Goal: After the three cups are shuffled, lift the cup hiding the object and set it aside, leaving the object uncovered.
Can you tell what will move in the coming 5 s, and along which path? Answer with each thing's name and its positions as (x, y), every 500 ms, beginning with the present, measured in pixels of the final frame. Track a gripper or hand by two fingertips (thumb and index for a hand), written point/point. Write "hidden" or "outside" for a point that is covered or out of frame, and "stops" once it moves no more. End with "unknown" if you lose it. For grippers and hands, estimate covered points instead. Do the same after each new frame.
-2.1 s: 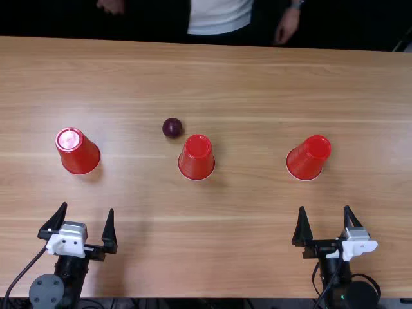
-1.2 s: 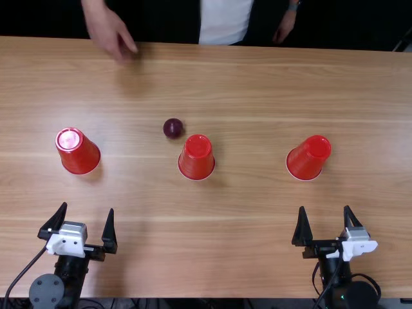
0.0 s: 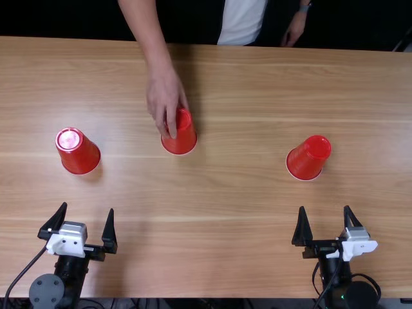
red plastic cup: (78, 151) (78, 151) (78, 151) (83, 161) (142, 177) (198, 169) (200, 158) (200, 158) (193, 156) (170, 148) (150, 141)
red plastic cup: (179, 131) (196, 154) (200, 159) (194, 154) (151, 143) (105, 143) (99, 148) (99, 148) (128, 132) (190, 109) (237, 121)
red plastic cup: (308, 158) (308, 158) (308, 158) (308, 158) (308, 158) (308, 158) (308, 158) (307, 161) (259, 178) (172, 196) (141, 188)
hand on the left: (187, 109)/(174, 137) (207, 132)/(193, 162) (142, 121)/(128, 149) (90, 117)/(79, 145) (141, 140)/(142, 162) (189, 139)/(202, 151) (148, 102)/(149, 118) (109, 90)/(103, 114) (127, 91)/(127, 115) (177, 75)/(182, 91) (215, 86)/(225, 101)
hand on the right: (283, 44)/(288, 46) (286, 39)/(289, 44) (244, 69)/(245, 86) (200, 106)/(198, 129) (157, 109)/(148, 128) (114, 107)/(98, 122) (183, 94)/(179, 113) (264, 98)/(273, 123) (249, 134)/(256, 162) (173, 151)/(169, 183) (138, 140)/(137, 173)

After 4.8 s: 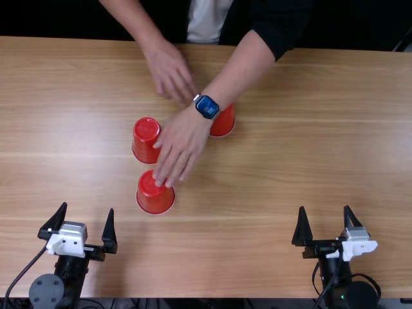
red plastic cup: (149, 141) (150, 142) (150, 142) (186, 153) (193, 154) stops
red plastic cup: (218, 115) (266, 129) (302, 153) stops
red plastic cup: (156, 192) (120, 183) (83, 153) (83, 152) (85, 147) stops
hand on the left: (190, 80)/(196, 96) (253, 96)/(269, 109) (257, 103)/(277, 120) (89, 115)/(78, 135) (95, 97)/(86, 115) (107, 15)/(101, 22) (133, 28)/(128, 36) (134, 32)/(130, 40) stops
hand on the right: (155, 146)/(154, 178) (112, 132)/(110, 165) (115, 93)/(99, 123) (175, 112)/(172, 139) (186, 94)/(188, 115) (278, 31)/(284, 34) (278, 40)/(282, 44) (274, 42)/(277, 46) stops
robot's left gripper: (68, 203)/(112, 209) (68, 203)/(112, 209) (68, 203)/(112, 209) (68, 203)/(112, 209) (68, 203)/(112, 209) (68, 203)/(112, 209) (68, 202)/(112, 209) (59, 201)/(106, 208) (38, 196)/(89, 197) (31, 186)/(83, 184) (39, 181)/(89, 179)
robot's right gripper: (302, 206)/(345, 204) (302, 206)/(345, 204) (302, 206)/(345, 204) (302, 206)/(345, 204) (302, 206)/(345, 204) (302, 206)/(345, 205) (303, 206)/(346, 204) (326, 207)/(376, 208) (337, 192)/(390, 193) (336, 181)/(387, 182) (327, 163)/(374, 161)

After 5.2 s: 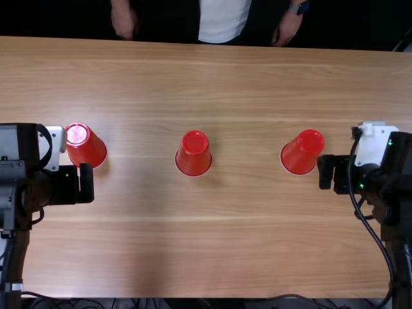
red plastic cup: (302, 153) (302, 153) (302, 153) (302, 153) (299, 153) (304, 150) (320, 138) (339, 167) (349, 186) (346, 188) (344, 189)
robot's left gripper: (42, 180)/(91, 177) (58, 177)/(106, 179) (58, 177)/(106, 179) (59, 177)/(107, 178) (59, 177)/(107, 179) (59, 177)/(107, 178) (59, 177)/(107, 178) (59, 176)/(107, 178) (59, 177)/(107, 178) (57, 177)/(106, 179) (55, 185)/(104, 187)
robot's right gripper: (318, 157)/(363, 154) (308, 144)/(349, 140) (297, 137)/(335, 133) (290, 139)/(326, 135) (290, 141)/(313, 138) (296, 134)/(319, 130) (315, 130)/(340, 127) (341, 163)/(366, 165) (341, 176)/(365, 178) (335, 176)/(368, 179) (356, 145)/(401, 147)

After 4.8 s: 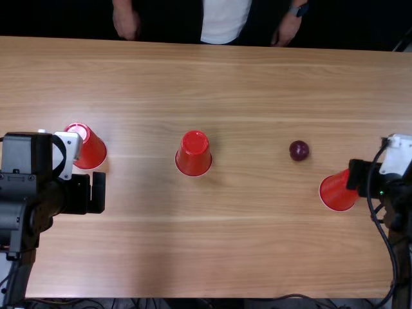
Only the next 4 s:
robot's left gripper: (54, 181)/(104, 183) (53, 192)/(103, 194) (51, 211)/(101, 214) (48, 230)/(97, 230) (57, 248)/(102, 247) (55, 214)/(101, 216) (61, 203)/(105, 205) stops
robot's right gripper: (352, 159)/(393, 162) (302, 148)/(345, 143) (297, 181)/(342, 176) (302, 222)/(348, 215) (308, 242)/(354, 240) (315, 218)/(364, 216) (305, 206)/(352, 202) (298, 208)/(342, 203) (298, 208)/(342, 203)

